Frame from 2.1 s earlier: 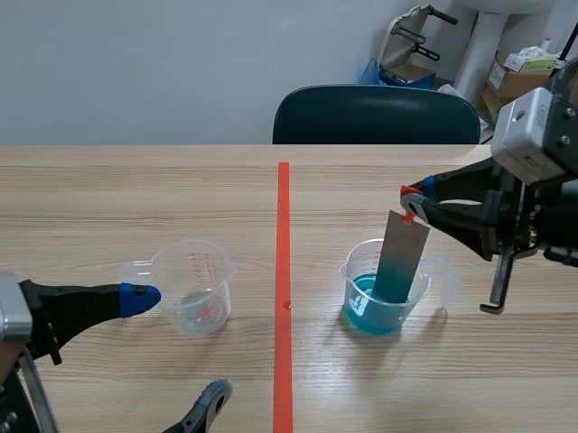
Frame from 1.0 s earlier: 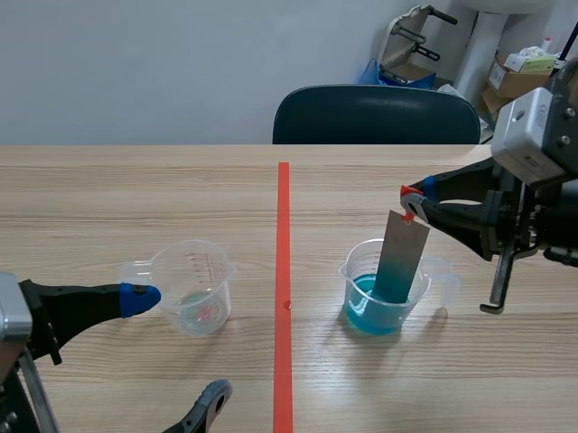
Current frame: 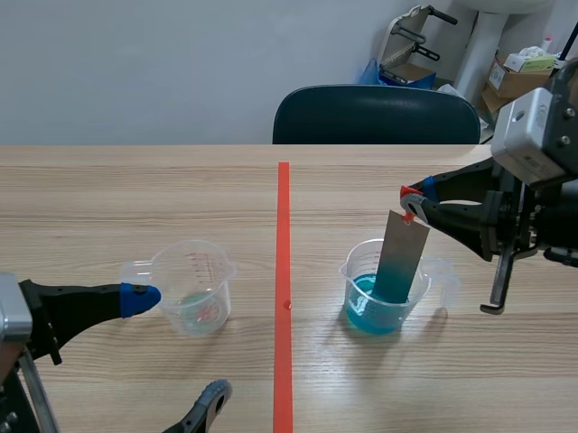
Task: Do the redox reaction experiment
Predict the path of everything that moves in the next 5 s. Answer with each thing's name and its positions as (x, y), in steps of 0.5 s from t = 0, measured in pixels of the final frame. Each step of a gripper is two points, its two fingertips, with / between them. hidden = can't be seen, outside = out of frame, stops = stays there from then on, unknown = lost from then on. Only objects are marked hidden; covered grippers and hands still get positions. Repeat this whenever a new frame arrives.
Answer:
metal plate with red tab: (398, 260) (398, 260) (398, 260) (405, 234) (387, 204) (392, 170) (400, 154) stops
robot's right gripper: (411, 197)/(411, 196) (411, 197)/(411, 196) (411, 198)/(411, 197) (421, 162)/(421, 161) (405, 120)/(406, 118) (411, 47)/(411, 45) (417, 10)/(418, 8) (418, 19)/(419, 17) stops

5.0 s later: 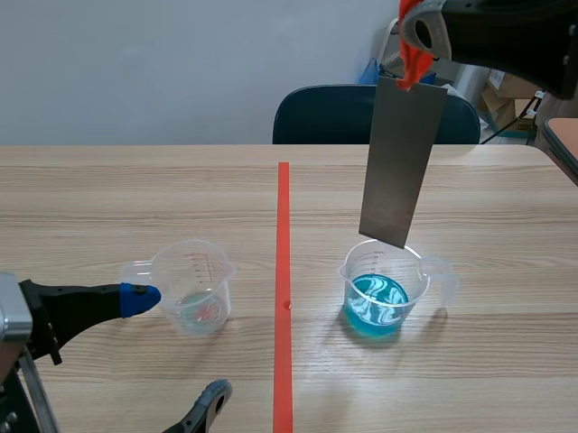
metal plate with red tab: (399, 156) (399, 156) (399, 156) (399, 156) (399, 156) (384, 148) (348, 129) (365, 138) (376, 139) (382, 136) (382, 136)
robot's left gripper: (153, 304)/(215, 378) (153, 304)/(215, 378) (153, 304)/(215, 378) (153, 304)/(215, 378) (153, 304)/(215, 378) (159, 311)/(207, 368) (206, 296)/(206, 296) (275, 263)/(275, 263) (334, 239)/(334, 239) (353, 229)/(353, 229) (326, 247)/(326, 247)
robot's right gripper: (418, 19)/(418, 17) (418, 19)/(418, 17) (418, 19)/(418, 17) (418, 19)/(418, 17) (418, 19)/(418, 17) (419, 5)/(420, 4) outside (366, 4)/(366, 2) outside stops

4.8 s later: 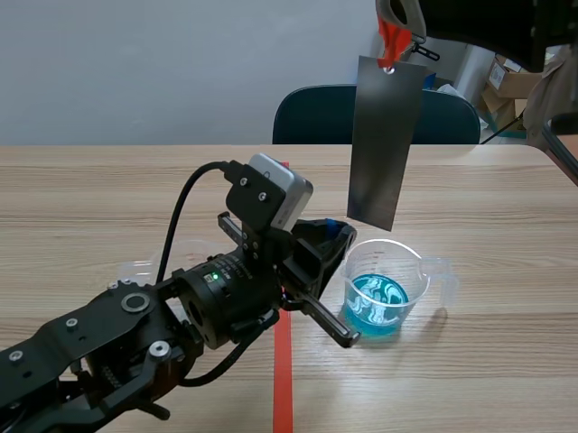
robot's left gripper: (347, 232)/(347, 232) (295, 258)/(295, 258) (186, 301)/(186, 301) (65, 347)/(65, 347) outside outside/(6, 363) outside/(19, 370) stops

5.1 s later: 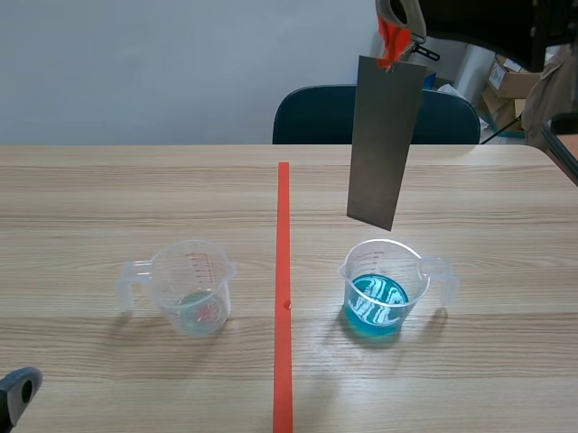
metal plate with red tab: (382, 136) (382, 136) (382, 136) (366, 137) (286, 143) (205, 148) (156, 157) (137, 169) (129, 175) stops
robot's right gripper: outside outside outside outside (297, 10)/(298, 9) (152, 15)/(152, 13) (80, 36)/(81, 35) (54, 56)/(54, 55) stops

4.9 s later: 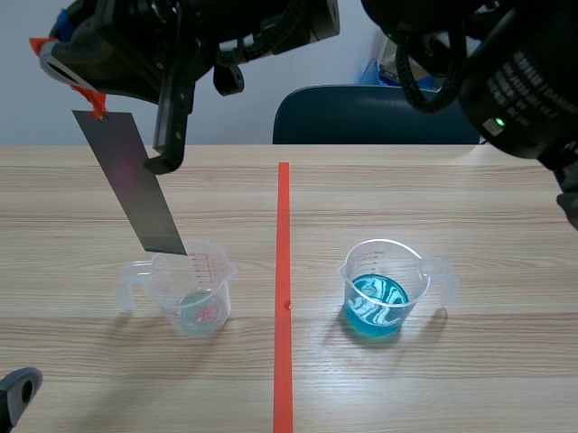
metal plate with red tab: (130, 174) (130, 174) (130, 174) (130, 174) (130, 174) (154, 177) (168, 196) (179, 218) (189, 244) (191, 259) (177, 285)
robot's right gripper: (55, 57)/(56, 56) (55, 57)/(56, 56) (55, 57)/(56, 56) (55, 57)/(56, 56) (55, 57)/(56, 56) (91, 76)/(91, 74) (119, 112)/(119, 111) (153, 136)/(153, 136) (153, 172)/(153, 171) (156, 207)/(158, 192) (114, 269)/(127, 172)

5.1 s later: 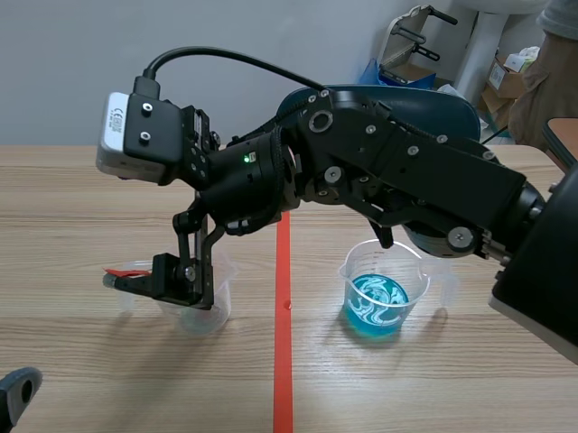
metal plate with red tab: (173, 290) (172, 298) (172, 301) (172, 301) (172, 301) (172, 301) (171, 301) (171, 300) (172, 300) (180, 299) (189, 306)
robot's right gripper: (110, 270)/(123, 172) (112, 291)/(128, 193) (112, 291)/(128, 193) (112, 291)/(128, 193) (112, 291)/(128, 193) (112, 291)/(128, 193) (112, 291)/(128, 193) (112, 288)/(129, 191) (112, 288)/(129, 191) (138, 273)/(160, 179) (223, 263)/(276, 173)

